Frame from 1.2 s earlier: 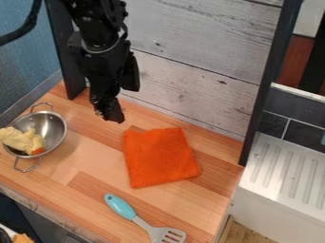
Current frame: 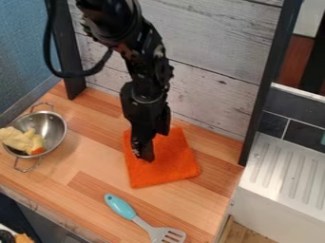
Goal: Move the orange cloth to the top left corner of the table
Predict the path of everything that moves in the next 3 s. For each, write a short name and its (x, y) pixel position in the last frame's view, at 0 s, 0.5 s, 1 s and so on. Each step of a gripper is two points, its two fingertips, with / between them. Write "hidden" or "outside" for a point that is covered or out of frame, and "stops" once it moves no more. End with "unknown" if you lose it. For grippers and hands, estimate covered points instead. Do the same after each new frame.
orange cloth: (159, 156) (159, 156) (145, 149) (125, 137) (103, 125) (93, 123) (93, 124)
black robot gripper: (139, 157)/(151, 161) (142, 164)/(154, 167) (129, 158)/(141, 160) (110, 145)/(122, 146) (88, 134)/(100, 134) (80, 124)/(91, 124) (83, 111)/(95, 110)

